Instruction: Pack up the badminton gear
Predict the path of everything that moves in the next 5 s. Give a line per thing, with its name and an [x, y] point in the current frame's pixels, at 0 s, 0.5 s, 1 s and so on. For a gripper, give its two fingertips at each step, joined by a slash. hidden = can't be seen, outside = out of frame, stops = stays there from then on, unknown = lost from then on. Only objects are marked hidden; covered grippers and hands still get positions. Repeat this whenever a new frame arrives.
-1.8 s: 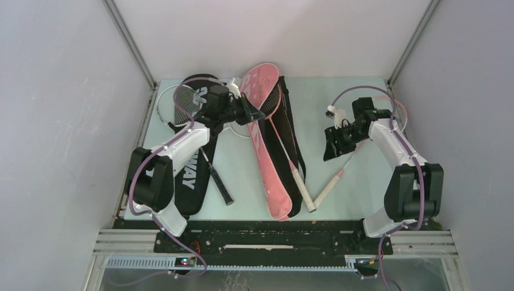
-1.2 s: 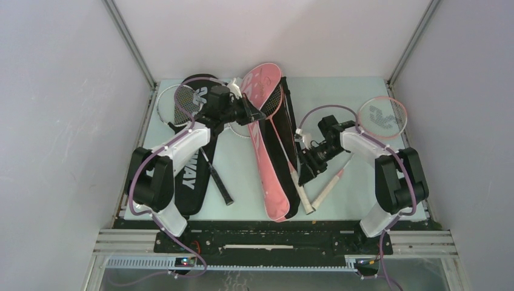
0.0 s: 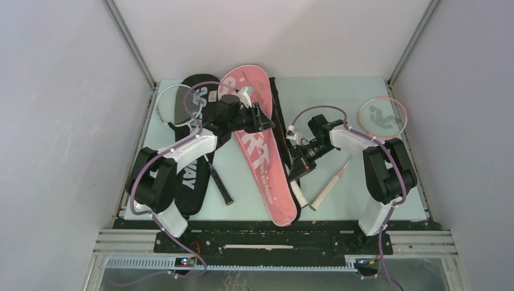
robot's left gripper: [268, 125]/[274, 124] [267, 130]/[280, 138] [286, 164]/[278, 183] [287, 171]/[275, 186] [286, 168]/[274, 179] [282, 171]/[278, 175] [280, 172]/[280, 172] [280, 166]/[280, 166] [279, 165]/[279, 165] [283, 157]/[283, 157] [284, 160]/[284, 160]
robot's right gripper: [290, 179]/[290, 179] [288, 178]/[288, 178] [288, 178]/[288, 178] [288, 180]/[288, 180] [287, 181]/[287, 181] [287, 182]/[287, 182] [287, 180]/[287, 180] [281, 177]/[281, 177] [280, 176]/[280, 176] [280, 172]/[280, 172] [282, 167]/[288, 168]

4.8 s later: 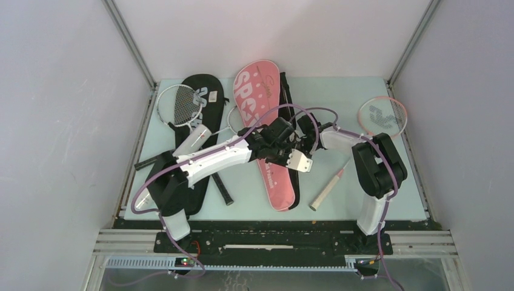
pink racket bag: [267, 129] [262, 138] [260, 141] [260, 141] [259, 141] [260, 139] [266, 141] [289, 137] [292, 139] [294, 140] [297, 139]
pink badminton racket: [268, 125] [264, 136] [263, 138] [263, 140] [263, 140] [269, 139] [275, 142] [290, 139] [290, 141] [291, 141] [294, 141]
robot's left gripper: [284, 157]/[284, 157] [283, 164]/[283, 164] [280, 169]/[280, 169] [281, 169]/[281, 169] [278, 166]/[278, 166] [275, 166]/[275, 166] [278, 169]/[278, 169] [280, 168]/[280, 168] [276, 171]/[276, 171] [274, 167]/[274, 167] [275, 165]/[275, 168]
robot's right gripper: [280, 172]/[282, 172] [294, 150]/[302, 150] [290, 150]/[298, 150] [280, 152]/[288, 151] [294, 152]/[294, 152] [317, 137]/[317, 137] [311, 137]/[311, 137] [318, 123]/[318, 123] [315, 122]/[315, 122] stops

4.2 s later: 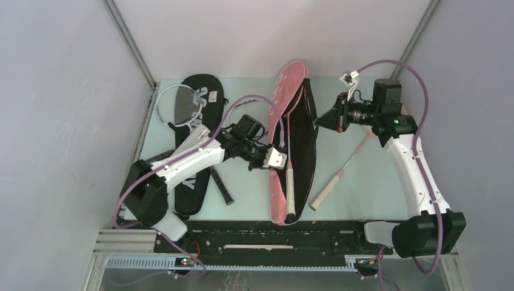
pink racket bag: [292, 140] [295, 140] [298, 139] [301, 139] [304, 139] [306, 138] [304, 136] [306, 132] [323, 131] [335, 129] [345, 130]
pink badminton racket: [289, 141] [293, 141] [296, 141] [300, 140] [303, 140] [306, 139] [304, 136] [306, 133] [326, 132] [338, 130] [343, 131]
robot's left gripper: [274, 169]/[274, 169] [273, 168]/[273, 168] [278, 160]/[275, 174] [287, 170]/[281, 193] [300, 192]/[293, 218] [305, 200]/[300, 226] [305, 185]/[304, 209] [297, 178]/[297, 201] [284, 167]/[287, 189] [276, 157]/[281, 178] [265, 142]/[275, 161]
robot's right gripper: [314, 121]/[314, 121] [315, 119]/[315, 119] [314, 127]/[314, 127] [315, 125]/[315, 125] [321, 125]/[321, 125] [322, 126]/[322, 126] [323, 128]/[323, 128] [332, 129]/[332, 129] [336, 135]/[336, 135] [335, 147]/[335, 147] [337, 155]/[337, 155]

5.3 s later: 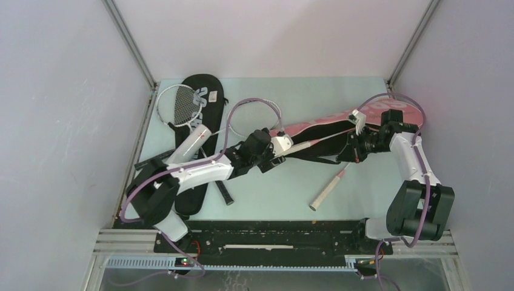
pink racket bag: [351, 130] [352, 129] [353, 129] [351, 130] [347, 129] [345, 129] [340, 130] [335, 131] [331, 133] [328, 135] [319, 135]
pink badminton racket: [346, 132] [345, 131] [344, 130] [341, 133] [336, 134] [334, 134] [333, 136] [332, 138] [331, 139] [328, 144] [324, 143]
robot's left gripper: [260, 142]/[271, 159] [255, 138]/[267, 155] [253, 135]/[267, 151] [268, 128]/[281, 144] [283, 125]/[291, 145] [297, 138]/[299, 156] [297, 142]/[298, 147] [297, 143]/[297, 143] [294, 129]/[294, 129] [290, 139]/[290, 139] [290, 149]/[290, 149]
robot's right gripper: [336, 159]/[336, 159] [335, 162]/[335, 162] [333, 170]/[334, 170] [324, 158]/[334, 155] [336, 144]/[345, 144] [346, 146]/[354, 147] [345, 147]/[352, 148] [345, 147]/[352, 148] [340, 148]/[350, 151] [331, 139]/[339, 148] [325, 132]/[330, 141]

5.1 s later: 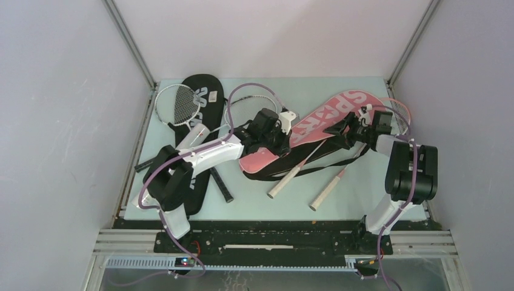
pink racket bag: [317, 135] [319, 133] [319, 133] [317, 134] [308, 138] [293, 134] [295, 131] stops
pink badminton racket: [323, 142] [323, 141] [323, 141] [321, 142] [317, 144] [303, 141] stops
robot's left gripper: [290, 150]/[290, 150] [293, 153]/[293, 153] [290, 145]/[302, 161] [295, 145]/[296, 145] [287, 132]/[287, 132] [276, 124]/[276, 124] stops
robot's right gripper: [324, 130]/[328, 139] [322, 130]/[322, 130] [321, 131]/[321, 131] [321, 128]/[321, 128] [314, 119]/[318, 125] [301, 134]/[306, 131] [265, 171]/[269, 161] [249, 172]/[253, 160] [246, 172]/[249, 161] [242, 174]/[244, 166] [239, 172]/[240, 170]

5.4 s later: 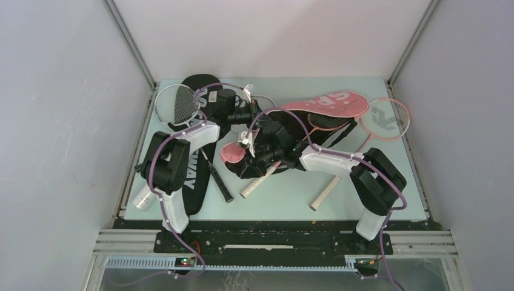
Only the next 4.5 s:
pink racket bag: [296, 130] [296, 131] [296, 130] [296, 130] [295, 131] [293, 131] [290, 132] [288, 133] [284, 133] [288, 135]
pink badminton racket: [301, 141] [303, 141] [303, 141] [303, 140] [302, 139] [302, 139] [300, 138] [299, 140] [293, 138] [290, 138]
robot's left gripper: [276, 124]/[276, 124] [276, 126]/[276, 126] [275, 125]/[275, 125] [275, 124]/[275, 124] [275, 122]/[275, 122] [276, 119]/[276, 119] [272, 126]/[272, 126] [272, 132]/[272, 132] [268, 144]/[268, 144] [278, 156]/[278, 156]
robot's right gripper: [240, 177]/[240, 176] [239, 182]/[239, 182] [239, 185]/[239, 185] [239, 187]/[239, 186] [250, 182]/[254, 166] [270, 168]/[281, 160] [276, 156]/[288, 158] [280, 154]/[285, 156] [288, 151]/[288, 151] [284, 148]/[284, 148]

